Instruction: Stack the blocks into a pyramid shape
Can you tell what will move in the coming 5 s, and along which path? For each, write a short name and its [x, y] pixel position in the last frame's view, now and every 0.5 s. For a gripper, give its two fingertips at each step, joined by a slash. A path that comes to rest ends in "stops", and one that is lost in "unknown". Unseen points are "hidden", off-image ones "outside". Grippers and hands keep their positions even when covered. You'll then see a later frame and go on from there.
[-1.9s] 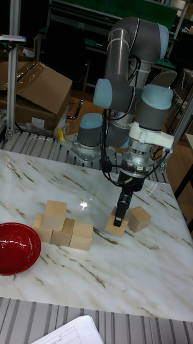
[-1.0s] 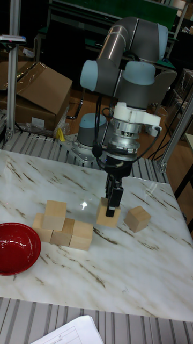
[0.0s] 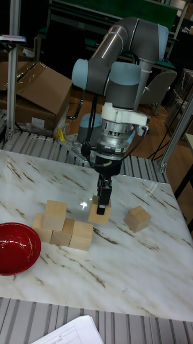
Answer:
light wooden cube: [100, 210] [100, 203] [101, 197] [101, 190] [99, 191] [98, 193] [100, 198] [101, 201] [101, 200] [100, 199] [101, 202]
black two-finger gripper: [100, 213]/[100, 203] [100, 207]/[101, 197] [99, 201]/[103, 191] [98, 195]/[104, 184] [96, 196]/[103, 185] [96, 197]/[102, 187] [97, 202]/[103, 192] [98, 205]/[104, 195] [98, 204]/[103, 193] [97, 203]/[103, 192] [98, 206]/[104, 195]

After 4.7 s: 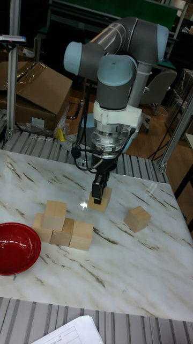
light wooden cube: [100, 199] [102, 204] [103, 209] [104, 213] [105, 220] [106, 227] [107, 227] [104, 224] [97, 221] [90, 220] [82, 219]
black two-finger gripper: [97, 203]/[103, 192] [99, 208]/[105, 197] [101, 214]/[106, 202] [102, 219]/[108, 206] [102, 225]/[109, 213] [102, 231]/[111, 220] [102, 231]/[112, 220] [99, 228]/[109, 217] [93, 225]/[101, 213] [87, 225]/[93, 212] [82, 224]/[84, 211]

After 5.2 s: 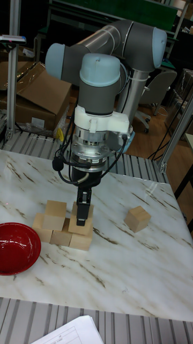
light wooden cube: [81, 219] [80, 217] [79, 216] [78, 215] [77, 215] [76, 216] [76, 217] [75, 218] [75, 219] [75, 220] [76, 221]
black two-finger gripper: [81, 224]/[82, 211] [80, 223]/[81, 210] [79, 222]/[80, 209] [78, 222]/[79, 208] [76, 222]/[78, 208] [75, 223]/[78, 209] [74, 224]/[77, 210] [74, 225]/[77, 211] [73, 227]/[76, 213] [74, 228]/[77, 213] [74, 229]/[77, 214]

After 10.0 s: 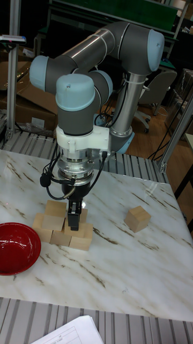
black two-finger gripper: [74, 229]/[77, 215] [73, 230]/[75, 215] [71, 230]/[74, 215] [71, 229]/[74, 215] [71, 229]/[74, 215] [72, 228]/[74, 214] [72, 227]/[75, 214] stops

